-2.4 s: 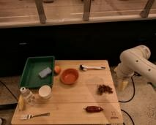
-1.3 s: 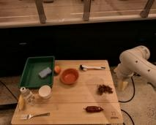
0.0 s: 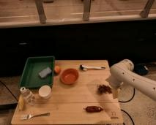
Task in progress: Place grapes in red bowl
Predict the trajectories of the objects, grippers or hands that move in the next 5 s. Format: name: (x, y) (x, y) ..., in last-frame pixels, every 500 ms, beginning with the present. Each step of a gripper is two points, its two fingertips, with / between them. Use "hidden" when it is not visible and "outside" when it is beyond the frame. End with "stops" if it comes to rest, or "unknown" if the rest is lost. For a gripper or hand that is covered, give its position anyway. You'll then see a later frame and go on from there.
bunch of dark red grapes: (105, 89) (105, 89) (105, 89) (105, 89) (105, 90) (105, 90) (105, 90) (105, 91) (106, 92) (106, 88) (104, 85)
robot's right gripper: (113, 96)/(106, 81) (113, 98)/(104, 83) (112, 98)/(104, 84) (112, 98)/(103, 84) (112, 98)/(103, 85) (111, 97)/(103, 86) (109, 96)/(104, 88) (108, 95)/(105, 90) (107, 92)/(106, 91) (107, 89)/(106, 87) (106, 85)/(105, 84)

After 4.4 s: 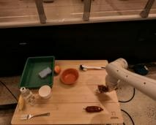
bunch of dark red grapes: (106, 89) (105, 86) (102, 83) (98, 80) (94, 77) (89, 75) (84, 73) (81, 72) (77, 72) (73, 72) (72, 71)
robot's right gripper: (107, 89)/(106, 88) (106, 86)/(105, 85) (104, 83)/(103, 81) (100, 80)/(99, 79) (95, 77)/(94, 76) (91, 75)/(90, 74) (86, 73)/(85, 72) (81, 72)/(80, 72) (77, 72)/(76, 71) (74, 71)/(73, 71) (74, 71)/(71, 70)

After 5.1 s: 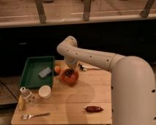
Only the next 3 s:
bunch of dark red grapes: (72, 71) (71, 71) (71, 71) (72, 73) (72, 76) stops
robot's right gripper: (74, 71)/(71, 70) (74, 72)/(69, 70) (75, 72)/(68, 69) (76, 72)/(67, 69) stops

